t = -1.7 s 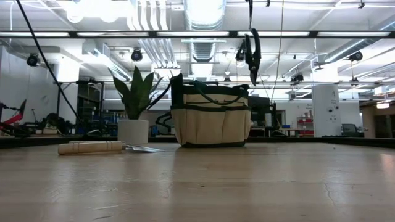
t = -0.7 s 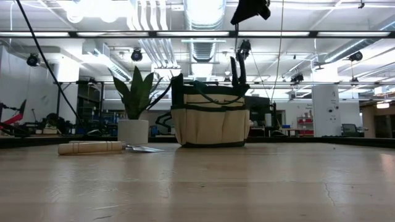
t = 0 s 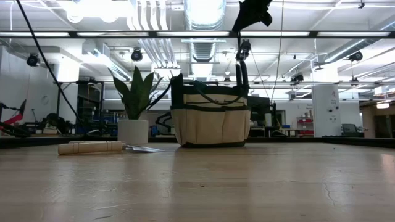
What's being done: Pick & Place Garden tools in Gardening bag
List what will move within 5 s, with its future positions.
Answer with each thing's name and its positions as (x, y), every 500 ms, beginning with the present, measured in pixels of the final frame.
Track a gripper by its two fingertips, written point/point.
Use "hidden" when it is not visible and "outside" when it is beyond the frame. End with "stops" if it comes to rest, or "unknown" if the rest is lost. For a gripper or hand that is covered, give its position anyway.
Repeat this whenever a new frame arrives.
black pruning shears: (243, 88) (245, 92) (246, 96) (241, 101) (245, 108) stops
robot's left gripper: outside outside outside outside outside outside outside outside (114, 55)/(118, 47) (85, 115)/(90, 112) (89, 135)/(93, 135)
robot's right gripper: (233, 32)/(233, 32) (238, 38)/(238, 38) (234, 43)/(234, 43) (226, 42)/(226, 42) (232, 51)/(232, 51) (231, 53)/(231, 53) (225, 39)/(227, 42) (217, 9)/(222, 21) outside/(218, 12) outside/(218, 11) (215, 3)/(218, 14)

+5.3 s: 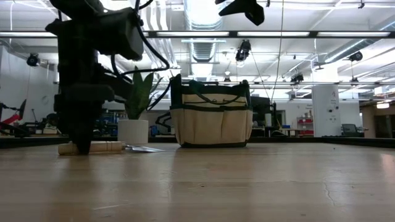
wooden-handled trowel: (110, 149) (137, 96) hidden hidden hidden hidden hidden hidden hidden hidden hidden
robot's left gripper: (87, 142)/(90, 142) (104, 123)/(106, 121) outside outside outside outside outside outside outside outside outside
robot's right gripper: (215, 4)/(218, 14) (215, 3)/(218, 13) outside outside outside outside outside outside outside outside (239, 38)/(239, 38)

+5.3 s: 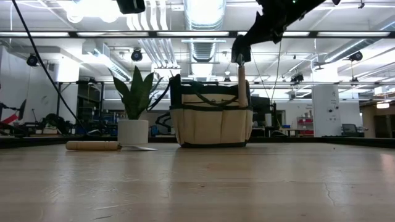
wooden-handled trowel: (241, 70) (237, 84) (236, 99) (238, 104) (241, 103) stops
wooden-handled trowel: (111, 146) (111, 146) (111, 146) (111, 146) (111, 146) (111, 146) (120, 131) (142, 92) hidden hidden hidden
robot's left gripper: outside outside outside outside (112, 74)/(120, 61) (90, 121)/(96, 118) (89, 142)/(92, 142) (115, 105)/(116, 101) outside outside outside
robot's right gripper: (239, 46)/(239, 46) (232, 52)/(233, 52) (233, 81)/(233, 81) (237, 80)/(238, 80) (236, 35)/(241, 43) outside/(239, 4) outside/(238, 2) outside outside outside outside

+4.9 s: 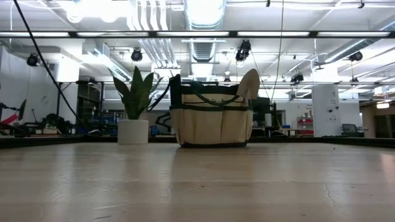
wooden-handled trowel: hidden hidden hidden (210, 10) (210, 28) (210, 60) (209, 91) (207, 99) stops
robot's left gripper: outside outside outside outside outside outside outside outside outside (142, 18)/(143, 0) outside
robot's right gripper: outside outside outside outside (211, 20)/(211, 20) (210, 44)/(210, 44) (206, 61)/(206, 61) (199, 82)/(199, 82) (201, 75)/(203, 75) (207, 53)/(213, 58) (219, 17)/(219, 17)

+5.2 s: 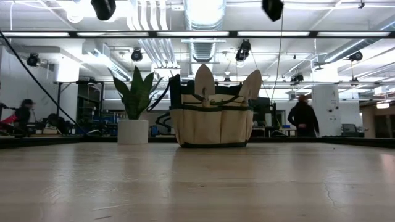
robot's left gripper: outside outside outside (95, 15)/(94, 14) (87, 7)/(86, 7) (88, 22)/(88, 21) (88, 35)/(87, 34) (90, 46)/(90, 45) stops
robot's right gripper: outside outside (289, 15)/(289, 15) (311, 20)/(311, 20) (320, 28)/(320, 28) (318, 55)/(318, 55) stops

